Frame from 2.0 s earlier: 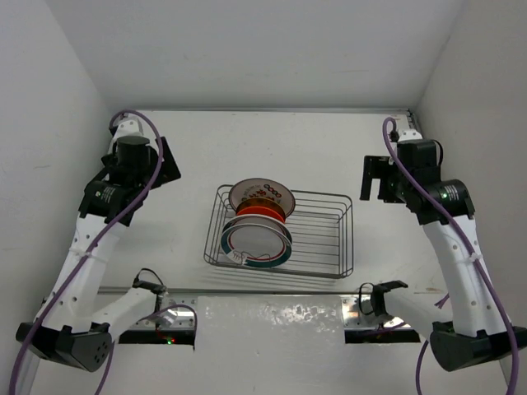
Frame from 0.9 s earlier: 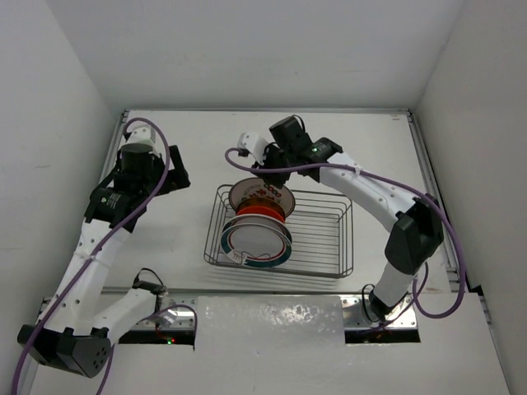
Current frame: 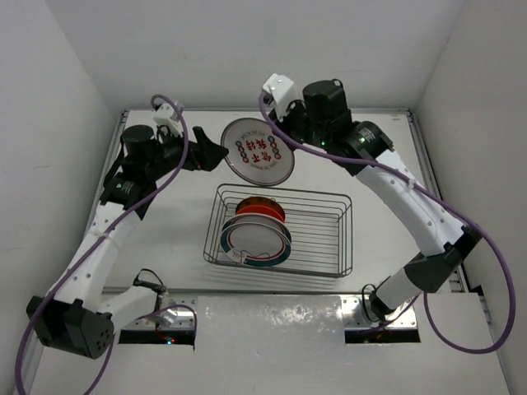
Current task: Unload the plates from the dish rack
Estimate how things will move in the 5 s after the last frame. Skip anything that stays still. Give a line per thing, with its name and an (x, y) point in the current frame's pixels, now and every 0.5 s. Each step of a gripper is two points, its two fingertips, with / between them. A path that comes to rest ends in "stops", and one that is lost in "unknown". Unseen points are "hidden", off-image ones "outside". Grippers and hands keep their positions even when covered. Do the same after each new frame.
white plate with red characters: (257, 152) (264, 137) (255, 127) (216, 142) (220, 145) stops
green-rimmed white plate: (255, 244) (255, 244) (255, 244) (255, 244) (255, 244) (255, 244) (256, 242) (247, 214) (247, 173) (246, 135) (232, 140)
robot's left gripper: (203, 145)/(227, 150) (236, 144)/(237, 144) (218, 125)/(218, 125) (196, 152)/(197, 151) (186, 162)/(201, 144) (155, 156)/(178, 138) (155, 185)/(179, 169) (155, 184)/(180, 168) (148, 181)/(172, 163) (152, 177)/(177, 160) (153, 189)/(179, 173)
robot's right gripper: (275, 129)/(276, 128) (290, 117)/(291, 116) (272, 122)/(295, 114) (270, 181)/(285, 159) (261, 220)/(263, 208) (260, 231)/(261, 222) (261, 229)/(261, 227) (252, 191)/(253, 189) (271, 107)/(273, 107) (263, 135)/(264, 136) (234, 131)/(256, 136)

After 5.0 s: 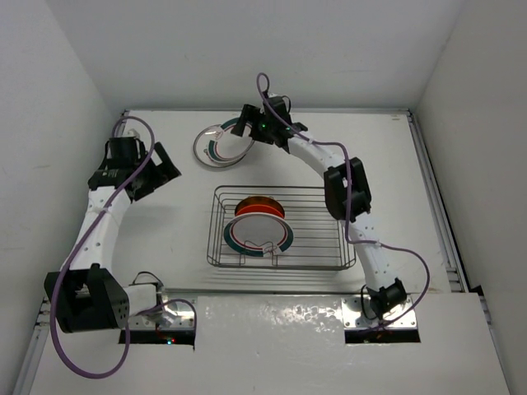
green-rimmed white plate: (231, 141) (222, 145) stops
green-rimmed white plate: (259, 235) (259, 235) (259, 235) (257, 232) (256, 200) (261, 121) (247, 134) (227, 145) (221, 144) stops
robot's left gripper: (153, 189)/(179, 173) (153, 189)/(179, 175) (157, 188)/(182, 174) (158, 192)/(183, 178) (155, 192)/(181, 178) (154, 191)/(179, 176) (151, 176)/(178, 162) (152, 184)/(178, 170) (153, 192)/(179, 178) (156, 193)/(182, 179) (158, 199)/(184, 186)
robot's right gripper: (234, 131)/(256, 136) (275, 138)/(301, 127) (270, 216)/(276, 195) (256, 218)/(257, 214) (252, 183)/(252, 181) (285, 95)/(286, 95) (268, 130)/(270, 130) (236, 134)/(260, 138) (286, 177)/(299, 161) (274, 218)/(277, 203) (268, 226)/(270, 213)

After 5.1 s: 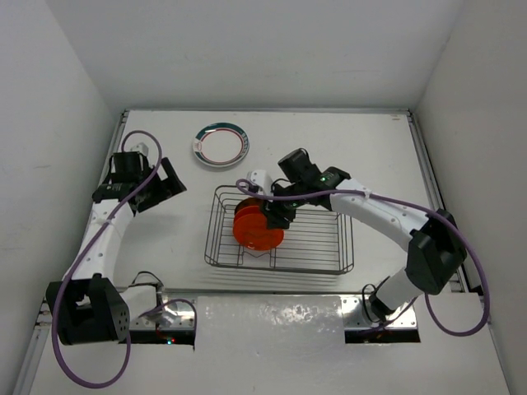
small orange plate: (259, 232) (258, 232) (257, 231) (266, 187) (283, 142) (296, 147) stops
yellow-brown patterned plate: (259, 215) (259, 215) (259, 219) (259, 223) (259, 224) (259, 224) (259, 224) (259, 224) (258, 218) (259, 195) (283, 161)
robot's left gripper: (158, 201)/(184, 188) (159, 203)/(185, 190) (160, 204)/(186, 191) (160, 203)/(186, 191) (171, 186)/(197, 175) (178, 177)/(205, 168) (165, 175)/(194, 163) (170, 185)/(198, 174) stops
robot's right gripper: (267, 227)/(268, 215) (259, 224)/(261, 215) (258, 223)/(258, 222) (254, 192)/(254, 190) (308, 137)/(309, 138) (300, 132)/(324, 140) (262, 193)/(270, 174) (263, 214)/(266, 200) (261, 213)/(262, 208) (263, 180)/(264, 178) (330, 111)/(331, 111)

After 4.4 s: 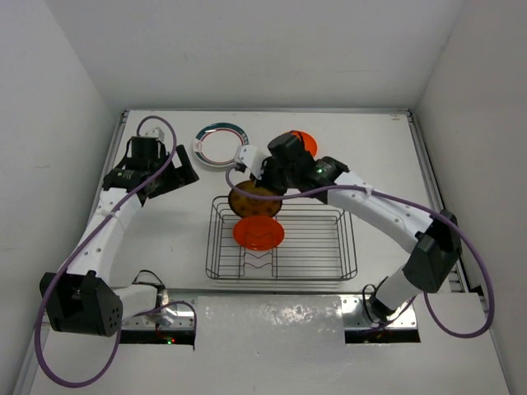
small orange plate: (259, 233) (259, 233) (259, 233) (259, 233) (259, 233) (258, 229) (254, 208) (311, 122) (302, 138) (296, 147) (296, 147)
yellow-brown patterned plate: (255, 200) (279, 167) (303, 135) (296, 147) stops
robot's left gripper: (169, 188)/(197, 177) (170, 187)/(198, 177) (165, 184)/(194, 175) (165, 185)/(194, 177) (168, 187)/(197, 178) (169, 194)/(197, 186) (168, 194)/(196, 186) (167, 191)/(195, 183) (159, 176)/(188, 167) (157, 180)/(187, 170) (121, 155)/(153, 140)
robot's right gripper: (264, 183)/(264, 182) (325, 108)/(326, 108) (315, 134)/(320, 137) (291, 145)/(318, 139) (264, 221)/(269, 194) (261, 218)/(262, 209) (261, 195)/(262, 193) (329, 112)/(330, 112) (316, 131)/(321, 134) (314, 132)/(341, 138) (369, 162)/(407, 164)

